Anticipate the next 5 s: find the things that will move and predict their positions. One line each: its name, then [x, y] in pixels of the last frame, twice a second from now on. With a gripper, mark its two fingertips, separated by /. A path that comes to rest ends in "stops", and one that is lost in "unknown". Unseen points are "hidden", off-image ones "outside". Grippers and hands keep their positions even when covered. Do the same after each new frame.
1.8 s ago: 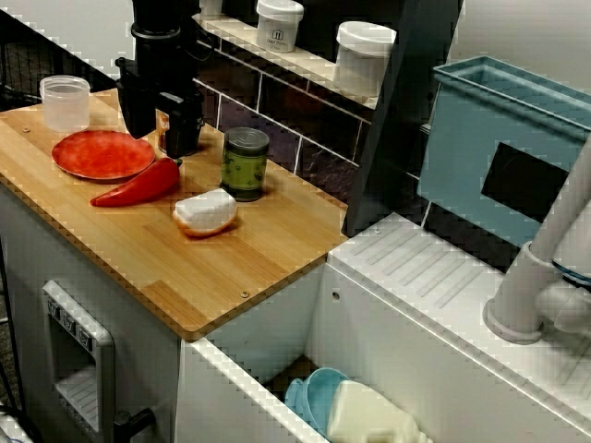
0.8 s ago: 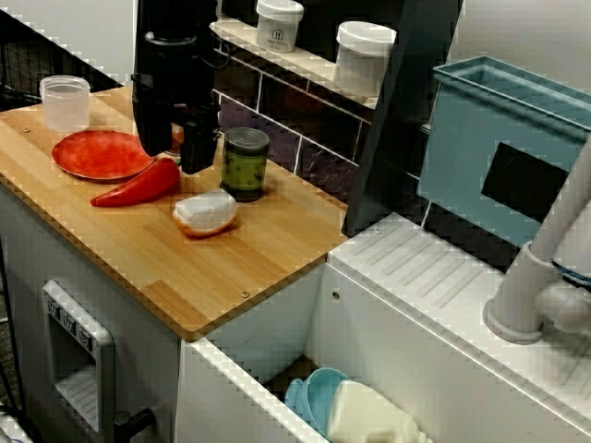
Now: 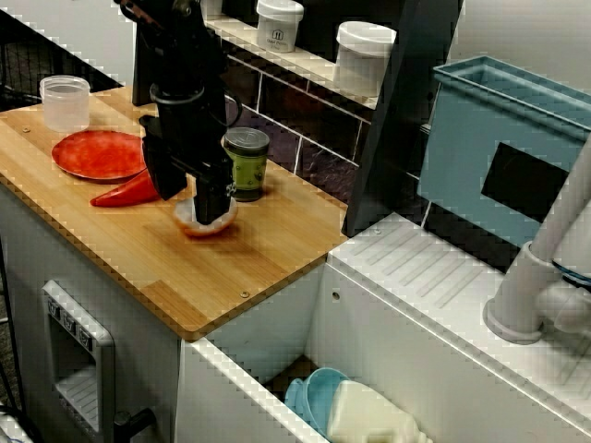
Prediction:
white and orange toy sushi: [205, 213] [207, 214] [219, 211] [233, 211] [234, 211] [233, 210] [234, 209] [228, 204] [221, 201] [180, 149] [134, 102]
black robot gripper: [170, 197]/[208, 221] [172, 207]/[209, 234] [184, 203]/[218, 231] [194, 195]/[227, 223] [196, 195]/[228, 223] [197, 200]/[230, 227] [205, 203]/[240, 228] [213, 201]/[242, 222] [204, 197]/[232, 218] [163, 143]/[193, 162] [117, 95]/[149, 111]

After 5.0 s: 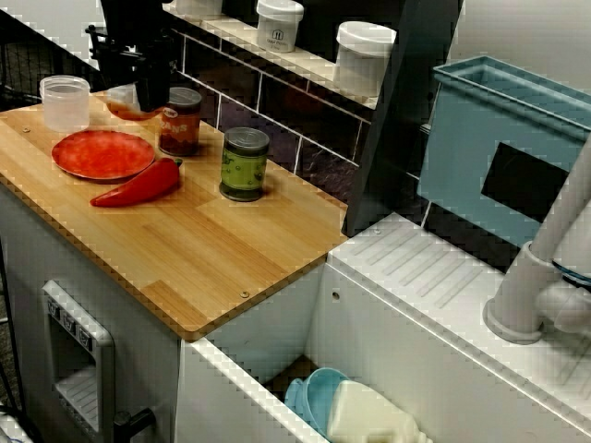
white and orange toy sushi: [134, 102] [115, 108] [99, 128] [92, 143] stops
black robot gripper: [117, 95]/[149, 111] [98, 102]/[127, 119] [84, 122]/[111, 140] [73, 138]/[107, 159] [80, 132]/[116, 151] [83, 120]/[119, 137] [80, 107]/[115, 123] [77, 94]/[112, 109] [72, 82]/[107, 94] [69, 80]/[103, 93] [67, 83]/[101, 98]

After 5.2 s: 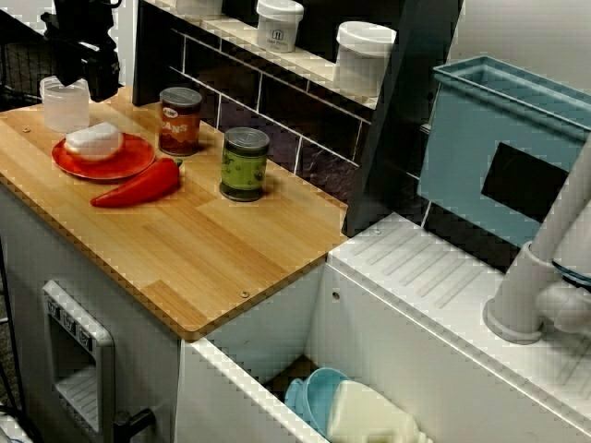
clear plastic cup: [66, 103] [66, 103] [66, 103] [66, 103] [66, 103] [67, 103] [67, 104] [66, 104] [61, 105] [57, 105] [54, 105]

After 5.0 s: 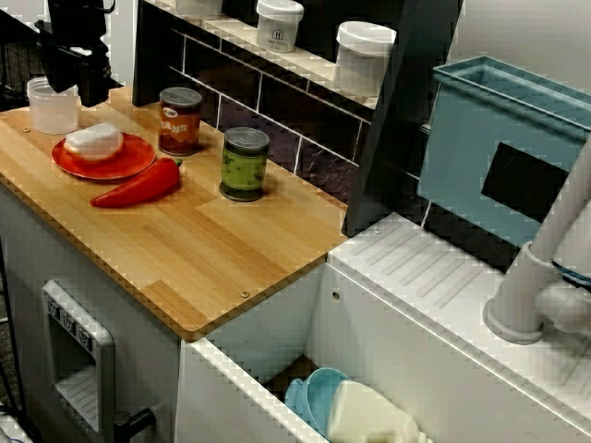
clear plastic cup: [54, 105] [52, 105] [52, 105] [52, 105] [52, 105] [52, 105] [52, 105] [52, 105] [52, 105] [63, 98] [74, 90]
black robot gripper: [60, 91]/[90, 106] [55, 91]/[87, 105] [58, 87]/[90, 99] [58, 86]/[89, 99] [55, 84]/[87, 98] [55, 85]/[86, 98] [54, 87]/[82, 99] [56, 94]/[75, 104] [58, 102]/[68, 110] [69, 92]/[78, 99] [80, 83]/[88, 89]

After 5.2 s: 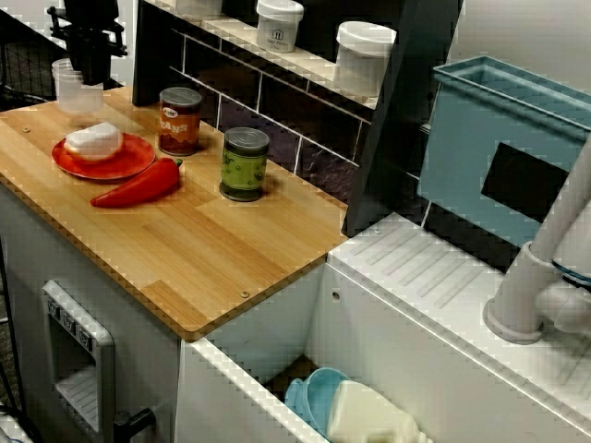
clear plastic cup: [78, 87] [101, 83] [112, 78] [118, 90] [128, 116] [145, 148] [159, 178] [170, 205] [169, 217] [163, 214] [161, 212]
black robot gripper: [84, 79]/[92, 85] [106, 75]/[115, 80] [116, 70]/[124, 74] [121, 81]/[130, 86] [131, 107]/[140, 114] [147, 141]/[157, 148] [160, 173]/[170, 182] [169, 200]/[181, 210] [162, 202]/[183, 218] [151, 195]/[182, 219] [147, 180]/[181, 200]

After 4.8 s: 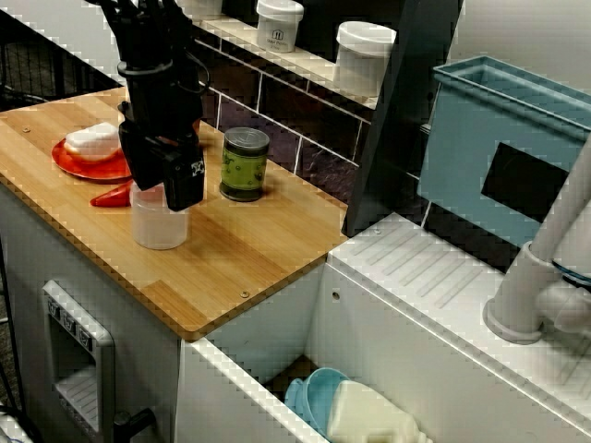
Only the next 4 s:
black robot gripper: [146, 188]/[180, 209] [147, 168]/[182, 185] [151, 144]/[187, 160] [154, 138]/[188, 154] [153, 137]/[187, 153] [148, 143]/[181, 161] [141, 149]/[175, 169] [134, 155]/[168, 177] [130, 159]/[164, 182]

